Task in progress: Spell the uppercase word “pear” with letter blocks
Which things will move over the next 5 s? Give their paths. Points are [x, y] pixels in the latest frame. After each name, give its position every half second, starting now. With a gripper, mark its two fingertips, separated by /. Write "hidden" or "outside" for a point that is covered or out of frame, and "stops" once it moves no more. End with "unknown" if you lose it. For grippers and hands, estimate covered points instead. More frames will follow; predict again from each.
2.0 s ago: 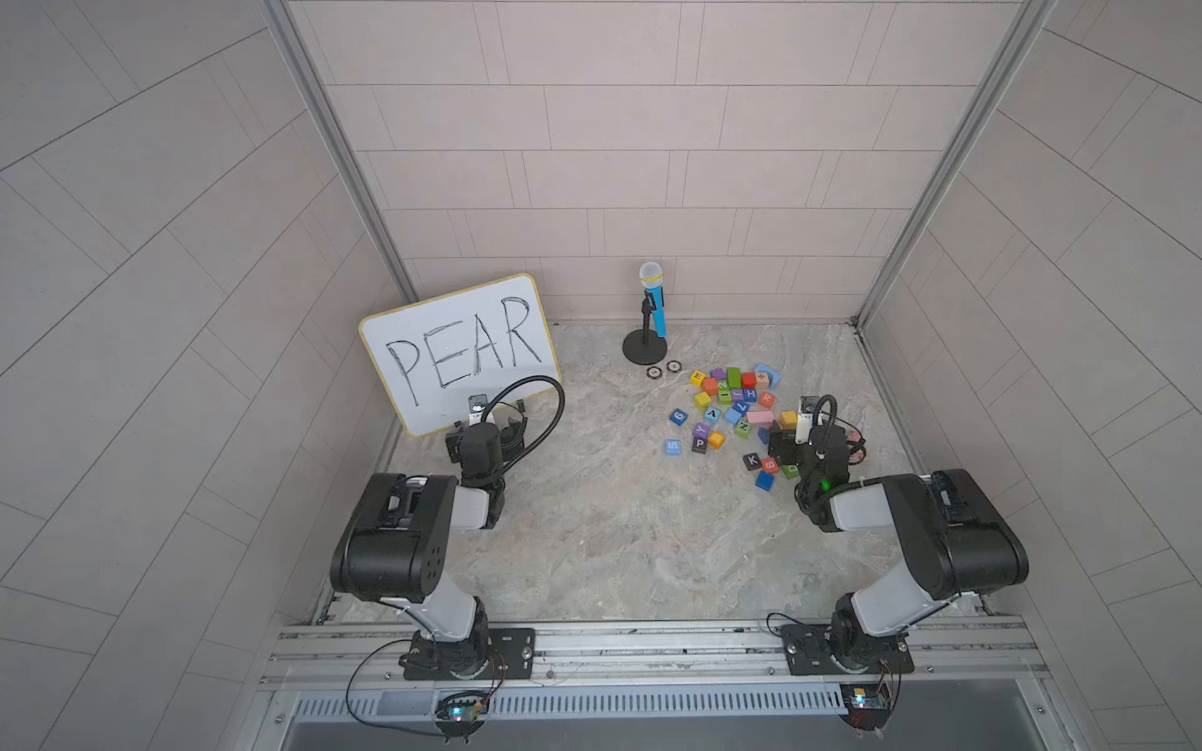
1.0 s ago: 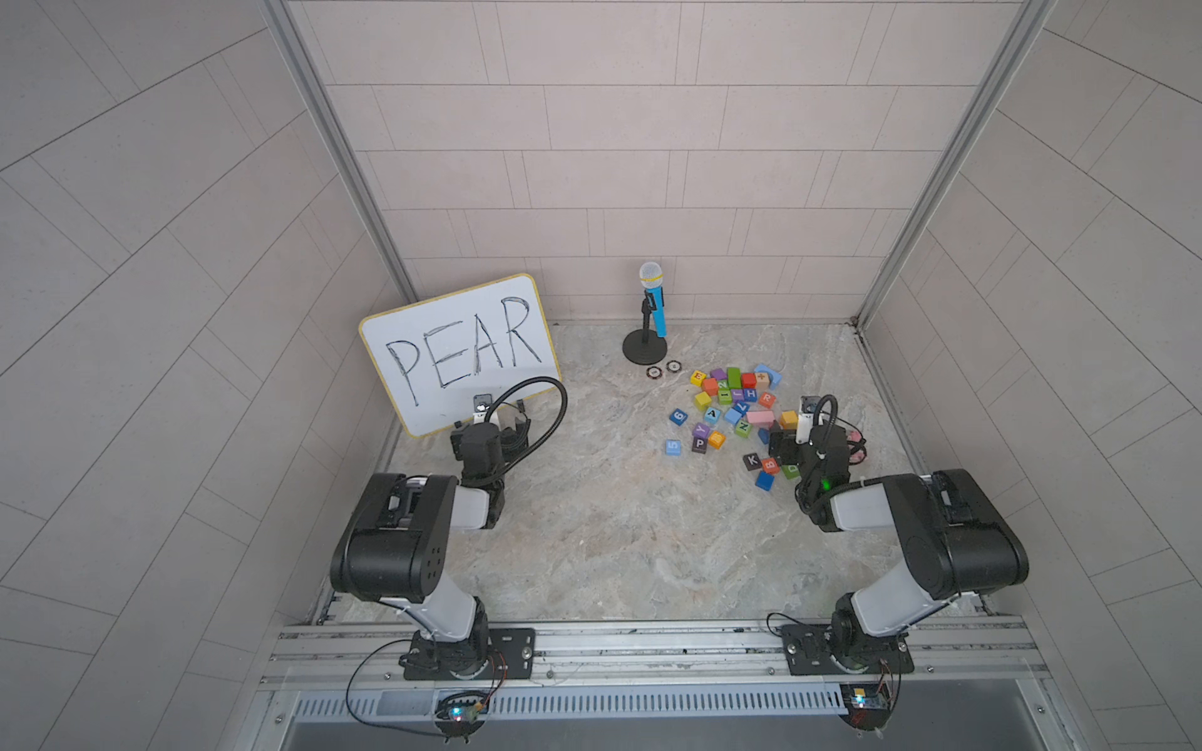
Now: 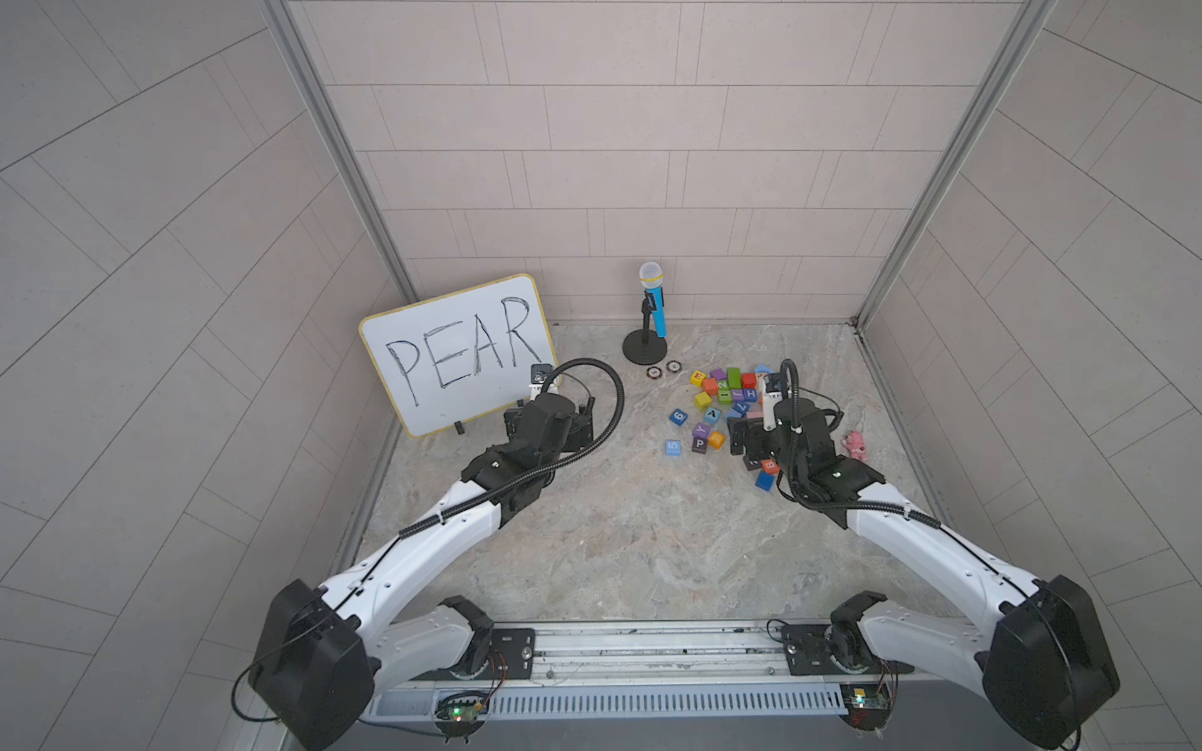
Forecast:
left gripper: [513, 413]/[588, 406] [553, 445]/[607, 444] [640, 456]/[673, 463] [682, 458]/[708, 467] [691, 451]/[720, 459] [691, 451]/[719, 456] [689, 452]/[716, 460] [689, 452]/[716, 460] [691, 452]/[716, 460] [694, 447]/[717, 453] [663, 446]/[684, 451]
right gripper: [732, 451]/[731, 421] [711, 470]/[709, 440] [722, 455]/[724, 427] [759, 452]/[766, 426] [761, 456]/[770, 430] [762, 460]/[772, 435] [761, 460]/[770, 436] [761, 460]/[770, 436] [761, 460]/[770, 436] [755, 461]/[765, 434] [716, 478]/[714, 447]

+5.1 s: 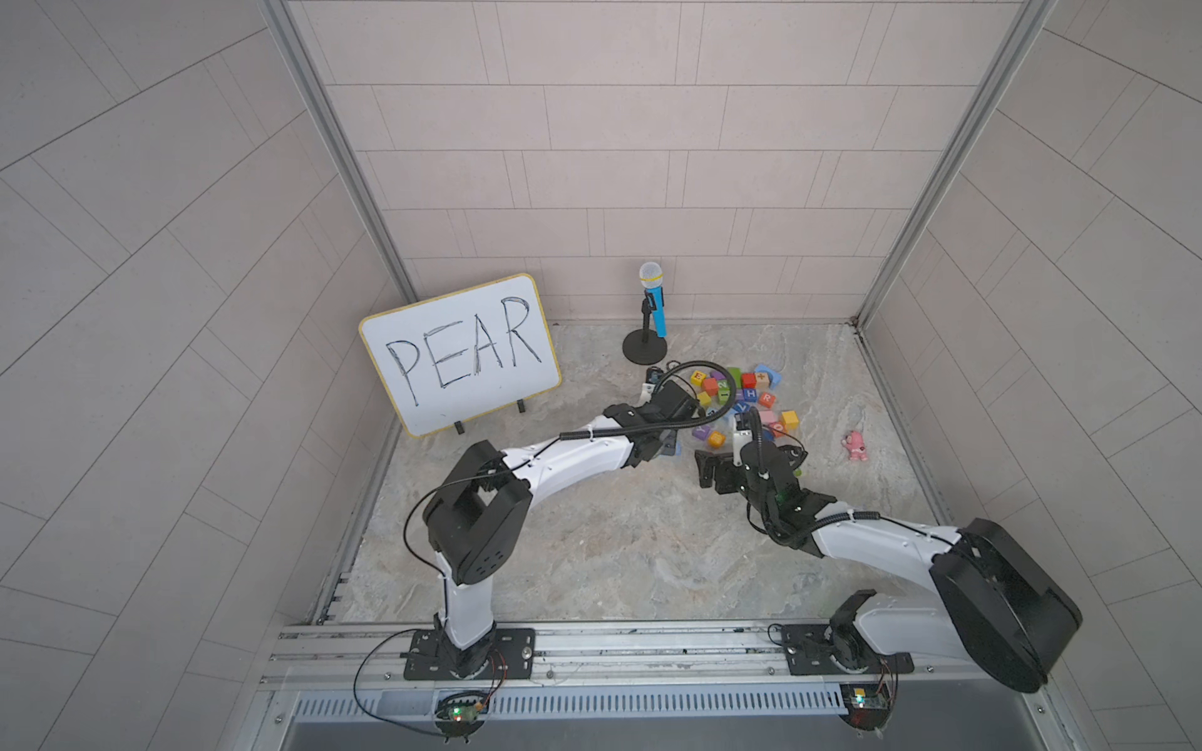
left gripper: [652, 447]/[672, 451] [576, 472]/[595, 468] [517, 493]/[539, 481] [503, 497]/[531, 481] [498, 494]/[536, 477] [493, 494]/[537, 479] stops
right gripper: [702, 484]/[697, 452] [648, 502]/[634, 471] [607, 503]/[588, 472] [609, 510]/[589, 478] [617, 514]/[596, 481] [619, 514]/[599, 481] [620, 513]/[599, 479] stops

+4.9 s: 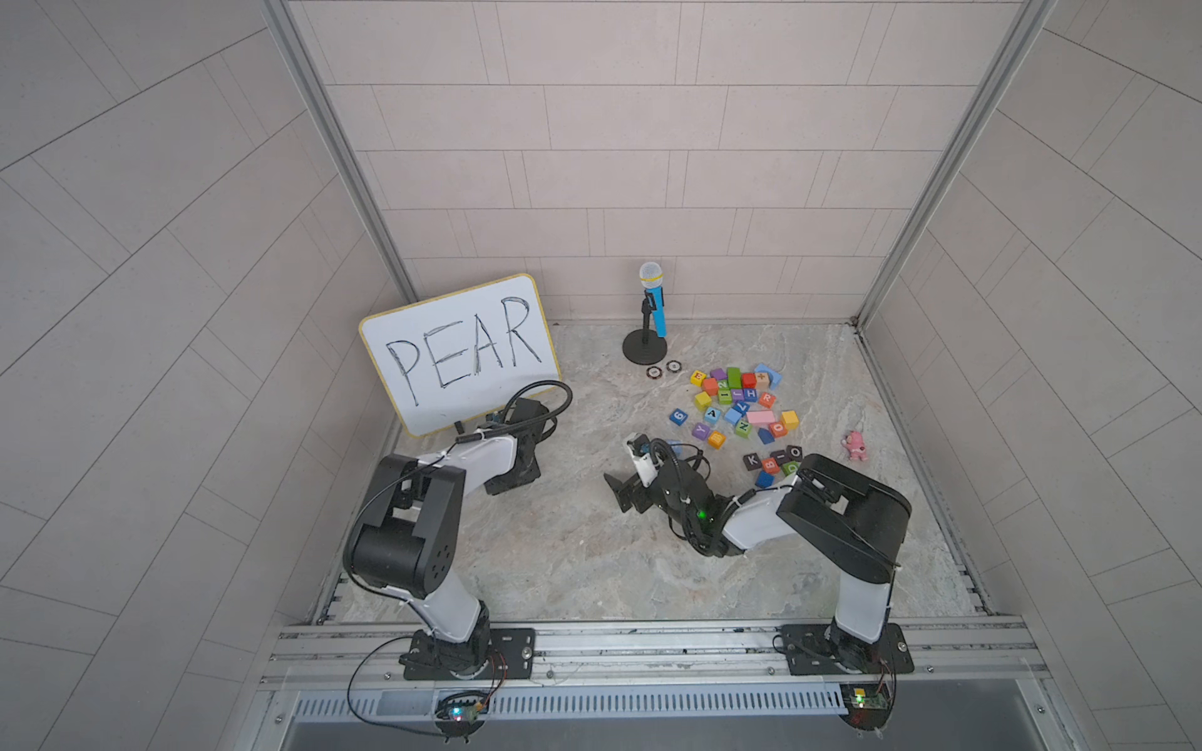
left gripper: [488, 490]/[537, 473] [499, 467]/[541, 458] [505, 454]/[545, 452] [505, 456]/[545, 454] [501, 458]/[545, 456] [516, 452]/[556, 450] [539, 449]/[570, 442] [589, 461]/[594, 433] [609, 464]/[614, 434] [617, 458]/[623, 427] [625, 452]/[629, 421]
right gripper: [624, 509]/[605, 473] [626, 508]/[608, 472] [627, 507]/[610, 471] [629, 505]/[612, 469] [629, 501]/[612, 466] [646, 473]/[634, 439] [669, 447]/[662, 414] [711, 433]/[707, 403] [719, 435]/[717, 406] [715, 425]/[713, 397] [727, 421]/[725, 392]

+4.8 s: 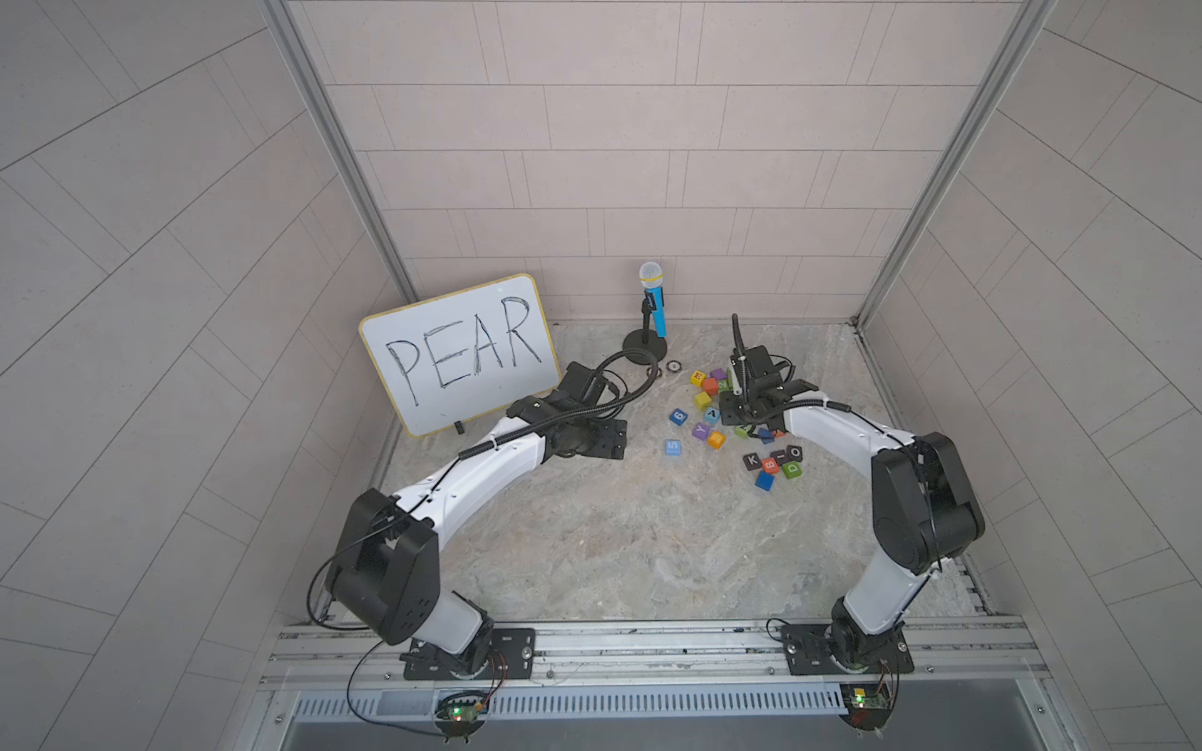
left gripper: [622, 456]/[625, 424] [631, 447]/[635, 415] [637, 444]/[641, 413] [643, 442]/[647, 412] [645, 440]/[649, 410] [644, 440]/[648, 410] [639, 441]/[642, 411] [639, 441]/[642, 411] [639, 441]/[642, 411] [608, 440]/[606, 410] [562, 451]/[554, 422]
right gripper: [723, 422]/[721, 394] [732, 419]/[731, 389] [739, 414]/[737, 384] [746, 408]/[743, 378] [726, 388]/[721, 361] [706, 373]/[701, 350] [695, 379]/[689, 362] [696, 383]/[689, 368] [697, 385]/[689, 370] [696, 382]/[688, 366] [675, 395]/[662, 381]

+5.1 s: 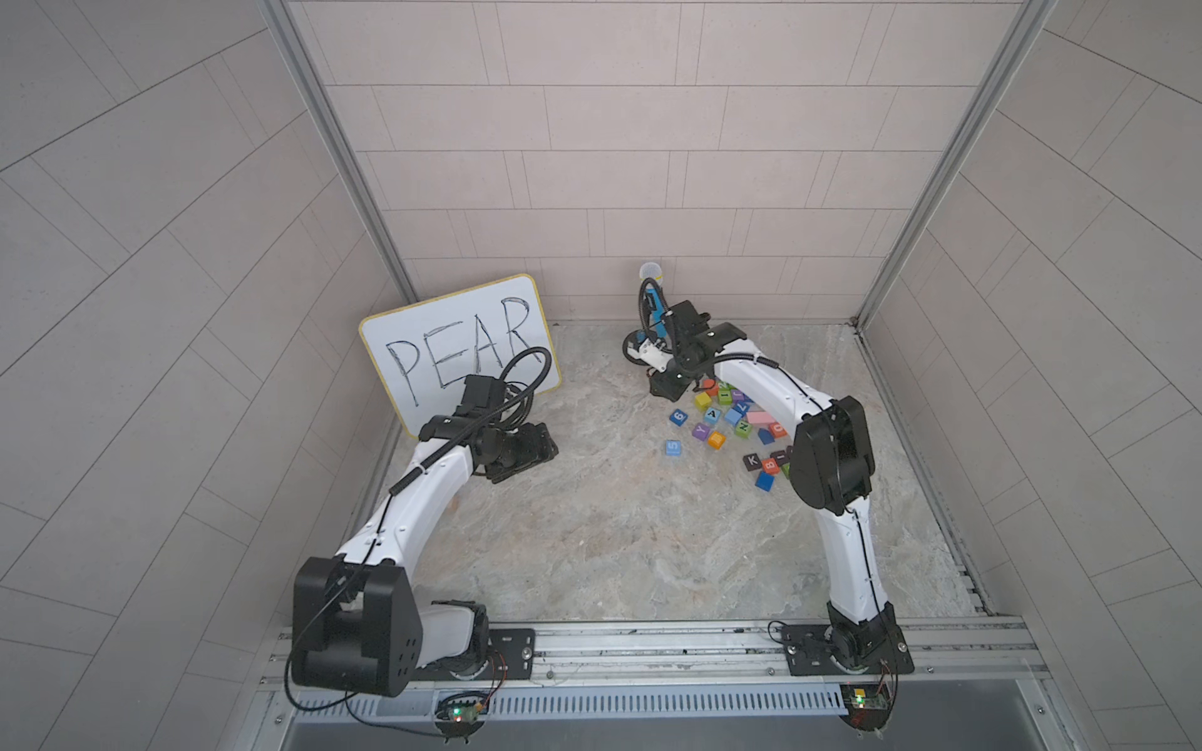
left gripper: [554, 454]/[545, 426] [518, 466]/[501, 439] stops
right gripper: [669, 400]/[654, 387] [614, 445]/[592, 437] [579, 471]/[554, 467] [570, 469]/[546, 465] [563, 467]/[540, 462] [560, 466]/[537, 460] [561, 466]/[537, 460] [562, 466]/[537, 460] [562, 466]/[538, 461] [567, 469]/[541, 465] [576, 462]/[550, 457]

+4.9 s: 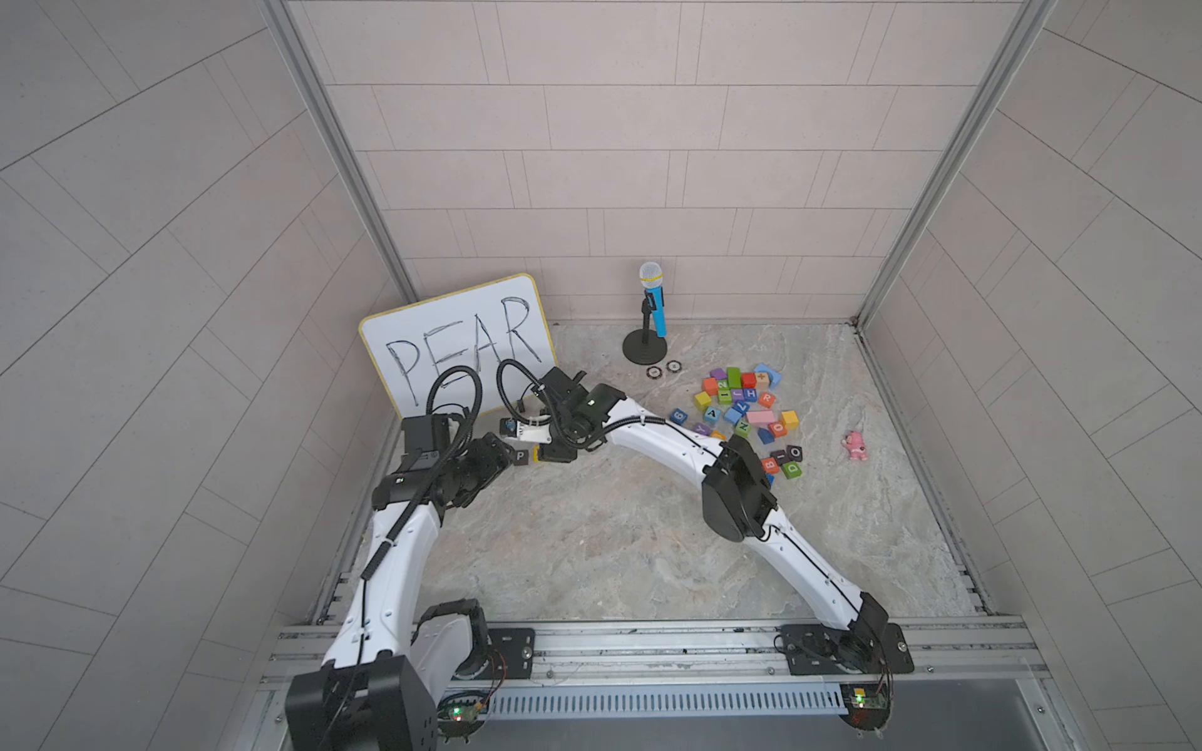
left gripper: [513, 460]/[494, 434] [529, 457]/[509, 432] [559, 458]/[545, 431] [589, 454]/[581, 423] [614, 448]/[609, 416] [635, 445]/[633, 413] [628, 447]/[626, 413] stops
right gripper: [569, 462]/[543, 458] [604, 462]/[578, 453] [643, 460]/[616, 442] [678, 427]/[661, 400] [698, 405]/[691, 375] [708, 404]/[706, 375] [711, 404]/[709, 374] [707, 416]/[707, 391] stops

